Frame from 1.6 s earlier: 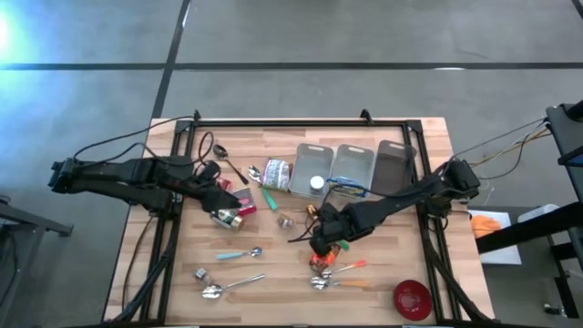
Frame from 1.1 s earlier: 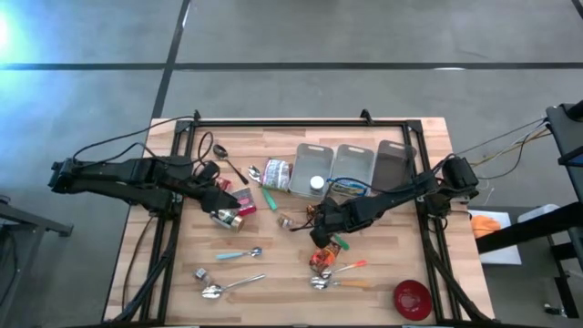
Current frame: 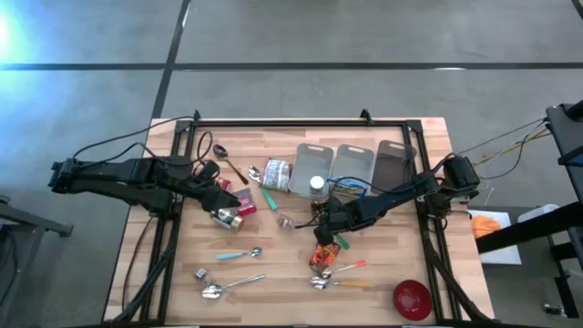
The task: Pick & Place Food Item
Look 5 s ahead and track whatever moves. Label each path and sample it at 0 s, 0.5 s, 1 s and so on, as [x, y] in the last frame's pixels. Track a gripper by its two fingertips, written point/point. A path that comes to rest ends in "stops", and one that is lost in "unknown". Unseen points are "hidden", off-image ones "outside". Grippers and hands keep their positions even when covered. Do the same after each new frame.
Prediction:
gold spoon with green handle: [330, 227] [331, 210] [333, 194] [350, 176] [379, 163] [390, 164] [393, 168] [394, 171] [393, 174] stops
robot's right gripper: [329, 226]/[329, 225] [321, 228]/[321, 228] [316, 207]/[316, 207] [354, 169]/[354, 169] [379, 162]/[380, 162] [389, 166]/[389, 166] [394, 166]/[394, 166] [392, 173]/[392, 173] [389, 171]/[389, 171] [392, 180]/[392, 180] [390, 178]/[390, 178]

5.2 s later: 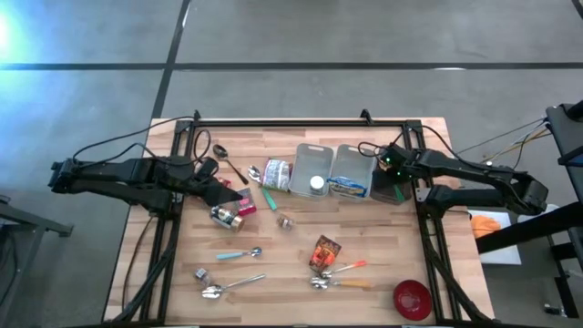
robot's right gripper: [390, 178]/[390, 178] [386, 181]/[394, 179] [380, 175]/[389, 173] [381, 179]/[389, 174] [366, 207]/[369, 198] [353, 243]/[353, 231] [351, 278]/[348, 266] [344, 281]/[341, 269] [339, 274]/[337, 263] [339, 266]/[339, 264] [339, 263]/[339, 263]

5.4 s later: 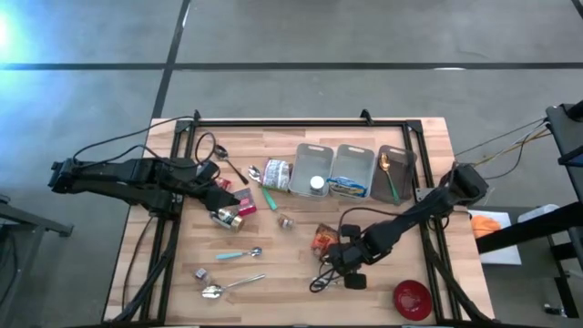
silver spoon with orange-red handle: [344, 260] [355, 232] [368, 208] [384, 186] [392, 176] [393, 173] [390, 173] [389, 176] [389, 178] stops
robot's right gripper: [342, 262]/[342, 261] [341, 242]/[341, 242] [370, 190]/[370, 190] [388, 173]/[388, 173] [392, 178]/[392, 178] [395, 172]/[395, 172] [389, 176]/[389, 176] [389, 180]/[389, 180] [389, 182]/[389, 182] [388, 182]/[388, 182] [383, 185]/[390, 183]

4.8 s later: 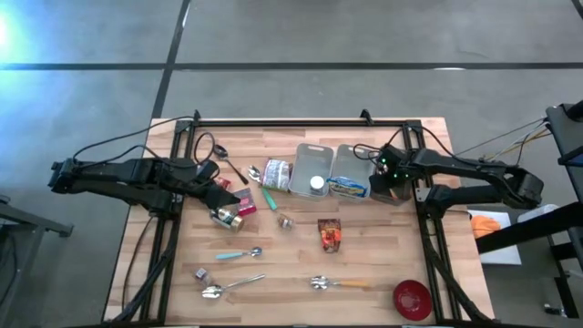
robot's left gripper: [234, 196]/[240, 201] [234, 196]/[240, 201] [233, 197]/[242, 201] [231, 188]/[244, 193] [223, 179]/[238, 181] [247, 171]/[257, 170] [240, 191]/[250, 190] [241, 190]/[251, 187] [232, 195]/[250, 190] [232, 200]/[251, 195] [234, 204]/[253, 200]
robot's right gripper: [385, 185]/[388, 184] [380, 181]/[389, 179] [381, 171]/[389, 168] [379, 169]/[387, 166] [377, 171]/[385, 167] [374, 169]/[380, 164] stops

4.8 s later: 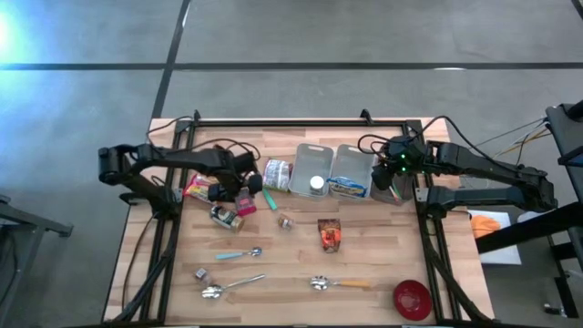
small pink box: [244, 201] [244, 201] [245, 202] [259, 178] [282, 142] [296, 136] [304, 126] stops
robot's left gripper: [234, 202]/[254, 198] [236, 202]/[255, 199] [238, 202]/[252, 200] [254, 185]/[266, 181] [280, 134]/[286, 126] [299, 128]/[305, 124] [306, 118]/[306, 110] [307, 117]/[306, 109] [307, 118]/[306, 110] stops
robot's right gripper: [373, 169]/[379, 163] [372, 169]/[379, 163] [372, 169]/[379, 163] [359, 168]/[365, 162] [340, 149]/[345, 143] [316, 152]/[323, 145] [315, 153]/[321, 141] [313, 143]/[322, 132] [315, 149]/[323, 136] [310, 155]/[322, 138] [304, 158]/[323, 134]

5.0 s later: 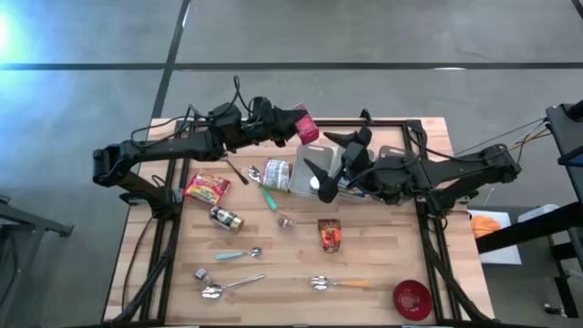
small pink box: [305, 125] [305, 127] [305, 127] [305, 127] [306, 126] [308, 120] [312, 114] [315, 114] [311, 134] [315, 145] [317, 149]
robot's left gripper: [308, 121]/[307, 113] [309, 124]/[307, 115] [309, 124]/[307, 116] [309, 125]/[308, 117] [309, 124]/[308, 115] [310, 130]/[307, 118] [285, 129]/[287, 124] [260, 147]/[268, 147] [245, 161]/[257, 161] stops
robot's right gripper: [304, 158]/[323, 134] [297, 152]/[318, 129] [297, 141]/[320, 119] [296, 139]/[318, 118] [300, 134]/[312, 123] [301, 132]/[313, 120] [309, 126]/[320, 114] [315, 125]/[321, 115] [312, 147]/[315, 135] [317, 160]/[318, 149] [319, 163]/[322, 154]

